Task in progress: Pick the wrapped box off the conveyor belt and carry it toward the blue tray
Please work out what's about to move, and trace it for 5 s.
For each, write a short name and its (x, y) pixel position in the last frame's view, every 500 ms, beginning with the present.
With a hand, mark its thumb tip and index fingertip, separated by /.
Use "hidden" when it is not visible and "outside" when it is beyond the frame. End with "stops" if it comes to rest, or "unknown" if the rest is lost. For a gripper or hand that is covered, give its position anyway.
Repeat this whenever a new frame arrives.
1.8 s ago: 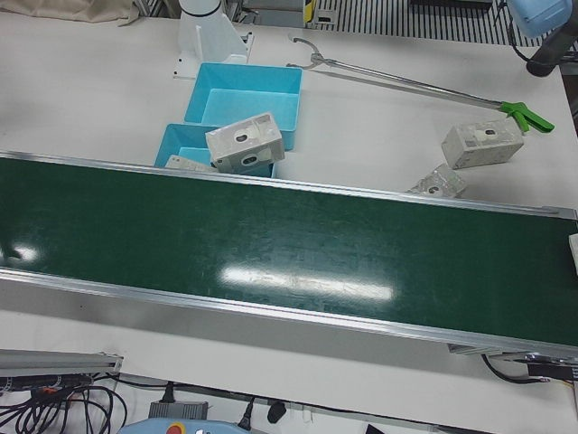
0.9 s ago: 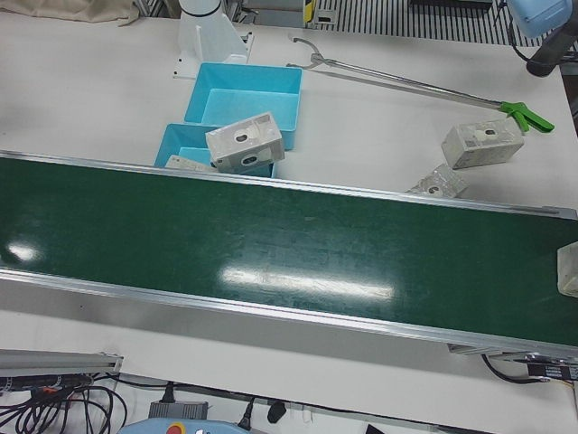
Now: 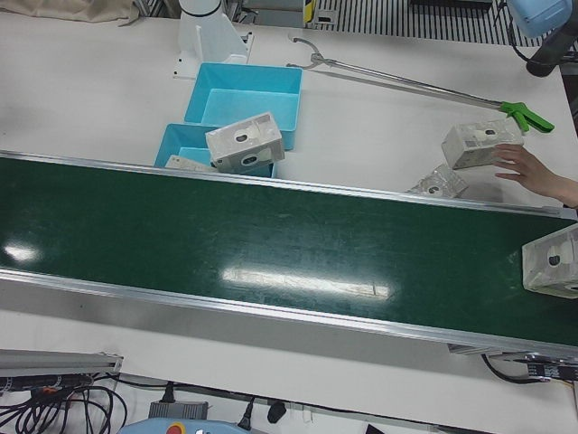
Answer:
large plastic-wrapped white box: (560, 259) (548, 255) (536, 251) (525, 248) (508, 245) (491, 243) (472, 241) (453, 239) (434, 237) (416, 235) (398, 233)
small white box: (245, 144) (245, 144) (245, 144) (245, 144) (245, 144) (245, 144) (245, 144) (245, 144) (245, 144) (243, 145) (238, 131)
reacher tool with green handle: (420, 86) (420, 86) (420, 86) (420, 86) (416, 74) (412, 62) (408, 73) (404, 83) (400, 94) (398, 117) (399, 111)
small wrapped white box: (437, 187) (452, 187) (466, 188) (480, 188) stops
human hand on the right: outside outside outside (534, 115)/(527, 108) (528, 95)/(516, 95) (522, 75)/(506, 82) (526, 84)/(508, 90) (530, 94)/(509, 98) (534, 103)/(511, 106) (529, 111)/(508, 113) (527, 117)/(507, 116)
human hand on the left: (511, 156)/(495, 146) (511, 161)/(496, 157) (511, 167)/(497, 168) (511, 173)/(498, 179) stops

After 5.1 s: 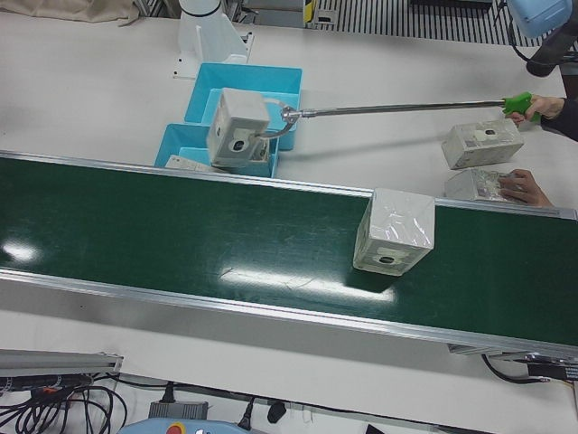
large plastic-wrapped white box: (395, 232) (375, 230) (356, 228) (336, 226) (317, 224) (297, 221) (279, 219) (261, 217) (243, 215) (225, 212) (208, 210)
small white box: (237, 128) (217, 122) (197, 117) (185, 123) (186, 139) stops
reacher tool with green handle: (399, 108) (375, 103) (351, 97) (343, 99) (366, 98) (407, 52) (408, 66) (408, 71) stops
small wrapped white box: (482, 144) (482, 144) (481, 145) (480, 146) (480, 146) (480, 146) (480, 146) (485, 137) (493, 124) (498, 129) (502, 139)
small wrapped white box: (481, 188) (481, 188) (481, 188) (481, 188) (481, 188) (481, 188) (482, 188) (485, 188) (489, 189) (497, 184) (506, 177)
human hand on the right: (527, 118)/(507, 117) (511, 114)/(492, 113) (495, 111)/(477, 110) (490, 110)/(473, 110) (508, 110)/(491, 112) (537, 104)/(520, 100) (522, 94)/(517, 75) (517, 96)/(515, 83) (520, 106)/(515, 112) (526, 114)/(518, 122) (533, 122)/(522, 127)
human hand on the left: (510, 173)/(499, 179) (510, 173)/(499, 179) (510, 173)/(499, 179) (510, 173)/(499, 179) (510, 173)/(499, 179) (511, 173)/(499, 180) (512, 173)/(499, 181) (516, 176)/(500, 185) (522, 180)/(502, 191) (528, 184)/(502, 193) (534, 187)/(501, 193)

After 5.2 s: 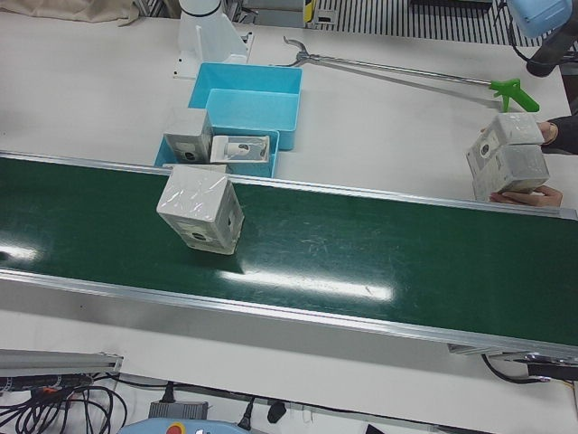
large plastic-wrapped white box: (201, 209) (182, 207) (165, 205) (148, 204) (132, 202) (115, 200) (98, 198) (81, 196) (66, 195) (52, 193) (38, 192)
small wrapped white box: (504, 143) (502, 143) (501, 142) (503, 144) (506, 146) (509, 147) (515, 147) (520, 147) (521, 146) (514, 144) (510, 142)
human hand on the right: (536, 126)/(524, 129) (533, 128)/(522, 130) (532, 128)/(521, 128) (530, 127)/(511, 127) (527, 126)/(500, 126) (525, 126)/(492, 127) (524, 126)/(493, 132) (522, 126)/(494, 138) (525, 126)/(492, 139) (533, 128)/(488, 134) (538, 128)/(486, 132)
human hand on the left: (536, 189)/(501, 193) (529, 194)/(490, 196) (526, 195)/(486, 195) (530, 190)/(493, 197) (534, 186)/(499, 199) (537, 183)/(504, 199) (533, 189)/(503, 195) (529, 195)/(501, 191) (529, 197)/(500, 190) (535, 191)/(502, 193) (534, 190)/(499, 193)

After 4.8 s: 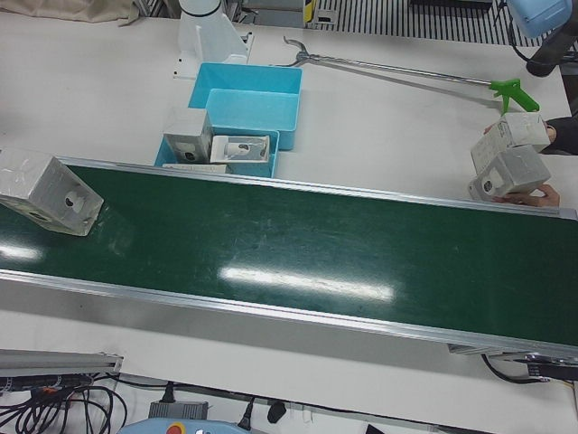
large plastic-wrapped white box: (43, 193) (31, 191) (24, 191) (18, 191) (12, 191) (8, 194) (4, 197) hidden hidden (6, 89) (50, 97)
small wrapped white box: (509, 143) (510, 141) (516, 144) (522, 146) (527, 149) (524, 149) (521, 149) (531, 150) (541, 151) (524, 150) (505, 143)
small wrapped white box: (509, 175) (509, 175) (513, 175) (517, 175) (521, 175) (520, 177) (519, 178) (515, 179) (511, 180) (500, 179) (494, 179)
human hand on the right: (538, 128)/(486, 131) (537, 128)/(485, 134) (540, 122)/(496, 130) (543, 115)/(507, 125) (545, 108)/(517, 121) (540, 109)/(508, 124) (534, 110)/(499, 128) (544, 113)/(511, 129) (553, 116)/(524, 131) (536, 146)/(524, 138) (518, 160)/(518, 135)
human hand on the left: (538, 187)/(503, 195) (527, 194)/(493, 190) (535, 193)/(498, 187) (542, 191)/(502, 184) (550, 189)/(507, 181) (550, 193)/(506, 188) (551, 196)/(506, 194) (545, 195)/(513, 198) (540, 194)/(520, 201) (525, 190)/(515, 201) (517, 189)/(510, 201)

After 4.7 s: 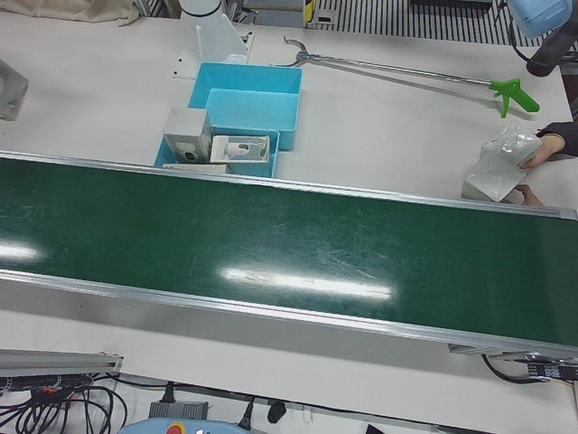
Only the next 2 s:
large plastic-wrapped white box: (6, 89) (79, 103) (152, 116) (224, 126) (266, 130)
small wrapped white box: (510, 149) (502, 139) (494, 129) stops
small wrapped white box: (493, 179) (495, 179) (496, 178) (531, 170) (566, 163)
human hand on the right: (522, 166)/(520, 143) (515, 157)/(517, 130) (508, 147)/(513, 118) (505, 146)/(510, 113) (505, 149)/(508, 114)
human hand on the left: (517, 187)/(510, 201) (517, 191)/(509, 201) (517, 195)/(508, 201) (538, 192)/(531, 202) (560, 188)/(554, 203)
five-fingered robot hand: outside outside (172, 98)/(160, 137) (179, 104)/(169, 150) (187, 109)/(178, 163)

